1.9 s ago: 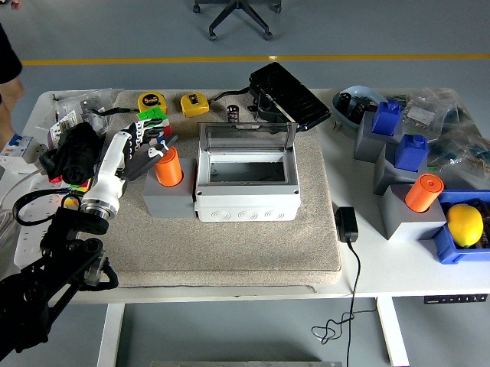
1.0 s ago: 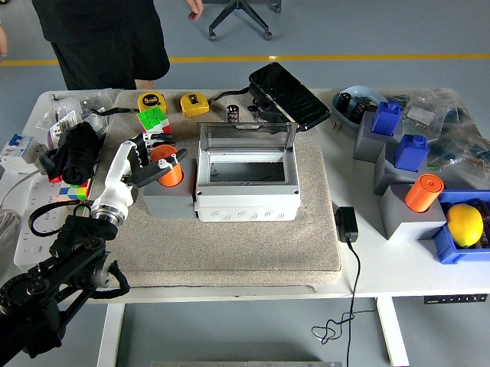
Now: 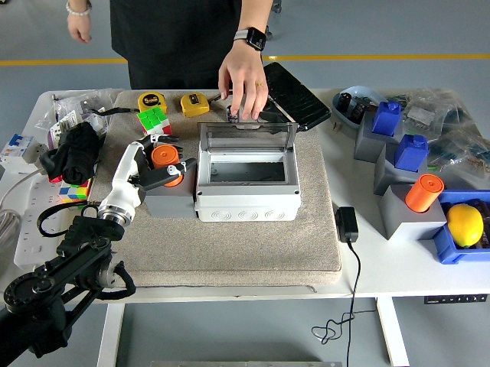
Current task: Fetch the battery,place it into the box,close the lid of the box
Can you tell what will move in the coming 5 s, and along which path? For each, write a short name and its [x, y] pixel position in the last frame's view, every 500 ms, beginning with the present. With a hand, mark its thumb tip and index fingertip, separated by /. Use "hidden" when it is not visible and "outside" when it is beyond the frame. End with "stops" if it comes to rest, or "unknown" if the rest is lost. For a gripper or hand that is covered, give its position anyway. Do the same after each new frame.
orange cylindrical battery: [168, 169] [168, 169] [165, 167] [176, 155] [202, 154] [247, 163] [264, 167] [266, 169] [255, 175] [246, 179] [245, 178]
five-fingered robot hand: [194, 161]/[178, 140] [194, 157]/[178, 139] [189, 151]/[175, 151] [207, 144]/[193, 143] [239, 152]/[225, 144] [285, 178]/[275, 152] [297, 191]/[291, 156] [299, 194]/[296, 161] [299, 196]/[299, 165] [301, 191]/[302, 158] [298, 174]/[292, 140]
human hand with watch on the right: [224, 98]/[234, 115] [229, 122]/[239, 141] [228, 122]/[239, 141] [229, 122]/[238, 141] [230, 122]/[238, 141] [230, 122]/[239, 141] [231, 124]/[239, 142] [231, 126]/[239, 145] stops
human hand with bracelet on the left: [88, 40]/[83, 43] [136, 15]/[132, 19] [122, 26]/[117, 31] [124, 32]/[119, 37] [124, 38]/[120, 42] [124, 44]/[118, 48] [122, 47]/[117, 52] [122, 49]/[118, 53] stops

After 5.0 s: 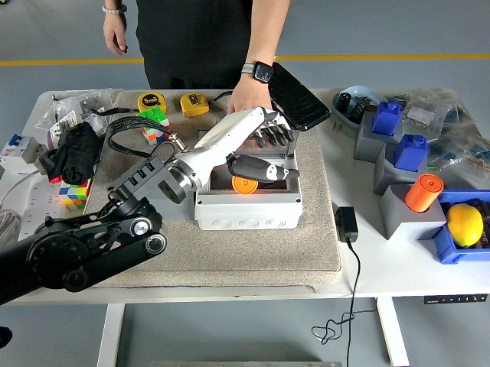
five-fingered robot hand: [298, 174]/[292, 140] [252, 187]/[242, 157] [242, 198]/[232, 169] [291, 205]/[283, 175] [314, 192]/[306, 161] [296, 182]/[287, 152] [283, 197]/[274, 169] [269, 197]/[260, 171] [251, 193]/[241, 167] [243, 193]/[233, 168] [256, 200]/[247, 174]

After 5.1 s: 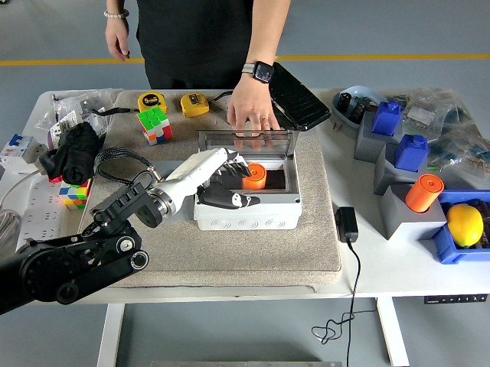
orange cylindrical battery: [253, 179] [251, 179] [249, 178] [224, 177] [224, 178] [224, 178] [224, 178] [243, 183] [260, 187] stops
five-fingered robot hand: [260, 201]/[250, 175] [290, 196]/[281, 168] [284, 196]/[275, 170] [261, 191]/[252, 167] [261, 183]/[250, 158] [235, 181]/[224, 156] [234, 193]/[225, 168] [259, 197]/[249, 171] [273, 197]/[265, 171] [280, 136]/[269, 104] [274, 158]/[263, 127]

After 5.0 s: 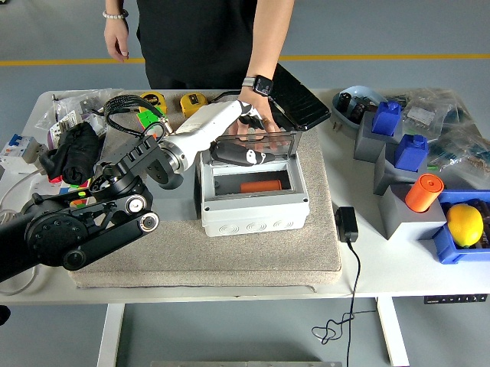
transparent box lid: [250, 148] [252, 159] [253, 177] stops
five-fingered robot hand: [274, 158]/[263, 127] [283, 182]/[272, 151] [287, 206]/[276, 175] [250, 115]/[239, 94] [157, 65]/[146, 57] [113, 58]/[103, 54] [93, 52]/[83, 49] [95, 53]/[85, 51] [103, 57]/[94, 56] [109, 61]/[99, 59] [111, 62]/[101, 60]
human hand with bracelet on the left: [126, 56]/[122, 62] [125, 59]/[121, 65] [126, 59]/[122, 64] [132, 23]/[130, 27] outside outside outside outside outside outside outside

